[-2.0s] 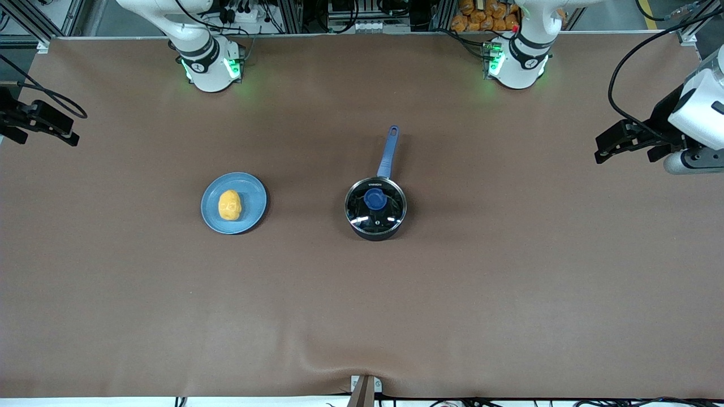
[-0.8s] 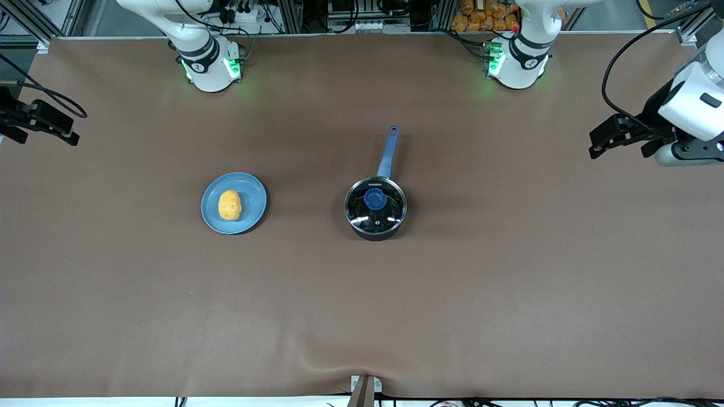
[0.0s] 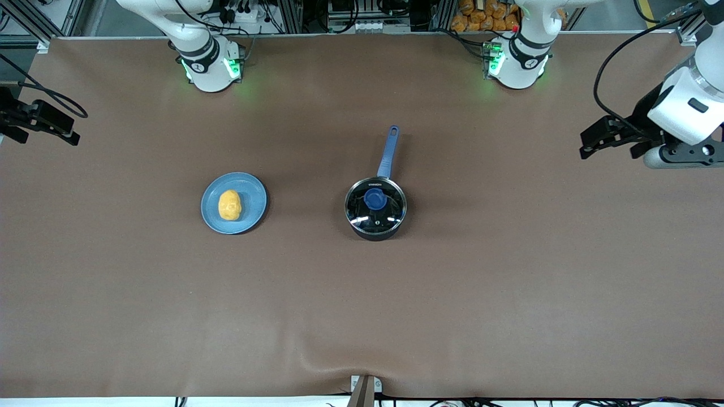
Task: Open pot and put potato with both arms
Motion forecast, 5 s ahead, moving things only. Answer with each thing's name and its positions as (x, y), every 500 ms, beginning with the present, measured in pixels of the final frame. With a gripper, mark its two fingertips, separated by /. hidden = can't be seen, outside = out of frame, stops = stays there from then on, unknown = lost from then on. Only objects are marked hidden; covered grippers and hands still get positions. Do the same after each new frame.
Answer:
glass lid with blue knob: (376, 205) (376, 205) (376, 205) (376, 205) (376, 205) (376, 205) (376, 205) (384, 208) (441, 211) (546, 214) (594, 216)
robot's left gripper: (584, 156)/(630, 155) (491, 172)/(532, 165) (420, 204)/(453, 192) (373, 217)/(402, 202) (364, 213)/(393, 199) (359, 213)/(388, 199) (361, 212)/(385, 201) (370, 214)/(385, 206) (420, 220)/(435, 212) (550, 219)/(568, 212) (596, 221)/(613, 214)
robot's right gripper: (28, 139)/(76, 141) (29, 139)/(77, 141) (29, 139)/(77, 141) (29, 139)/(77, 141) (29, 139)/(77, 141) (29, 140)/(77, 142) (30, 140)/(77, 142) (30, 140)/(77, 142) (40, 149)/(86, 151) (82, 182)/(124, 182) (155, 208)/(190, 212)

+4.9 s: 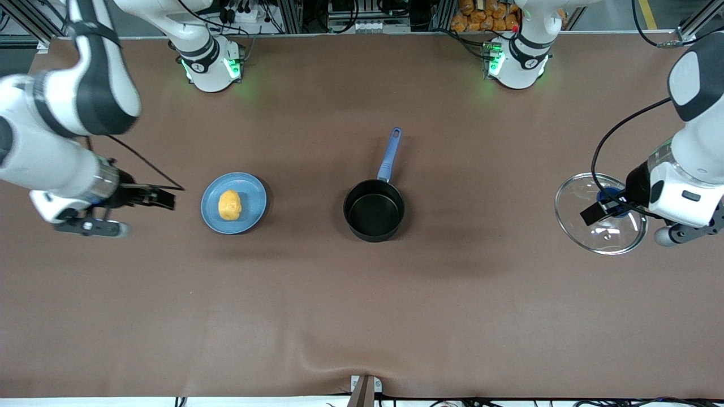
glass lid with blue knob: (601, 214) (577, 220) (549, 213) (528, 211) stops
yellow potato: (230, 205) (230, 205) (230, 205) (230, 205) (230, 205) (232, 208) (265, 210) (304, 212) (333, 211) (352, 209) (370, 206)
robot's left gripper: (595, 220)/(612, 213) (569, 226)/(585, 221) (537, 212)/(550, 208) (523, 214)/(536, 213) (519, 218)/(540, 215) (534, 222)/(563, 218) (577, 210)/(613, 205) (626, 167)/(672, 160) (641, 145)/(690, 138) (635, 147)/(683, 141) (632, 147)/(679, 143)
robot's right gripper: (135, 203)/(172, 206) (194, 211)/(224, 213) (213, 210)/(242, 210) (211, 210)/(240, 209) (213, 209)/(240, 208) (219, 212)/(239, 211) (241, 215)/(262, 215) (285, 218)/(307, 219) (337, 211)/(359, 213) (362, 204)/(383, 207) (366, 204)/(386, 208)

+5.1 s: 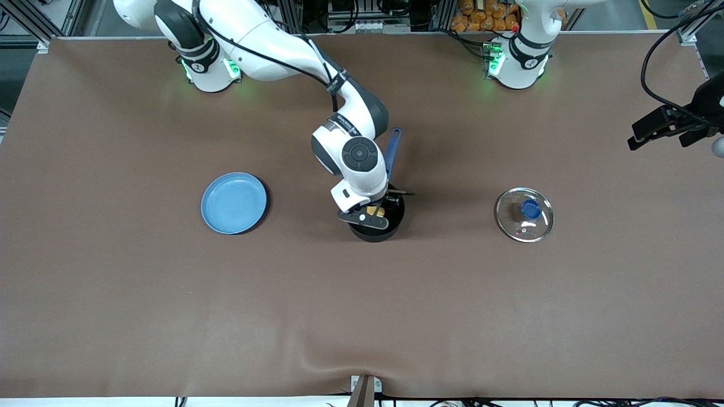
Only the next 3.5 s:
robot's right gripper: (367, 205)/(386, 209) (368, 210)/(387, 214) (367, 210)/(386, 214) (363, 206)/(392, 213) (356, 198)/(389, 208) (264, 215)/(299, 226) (170, 219)/(208, 228) (87, 191)/(130, 197)

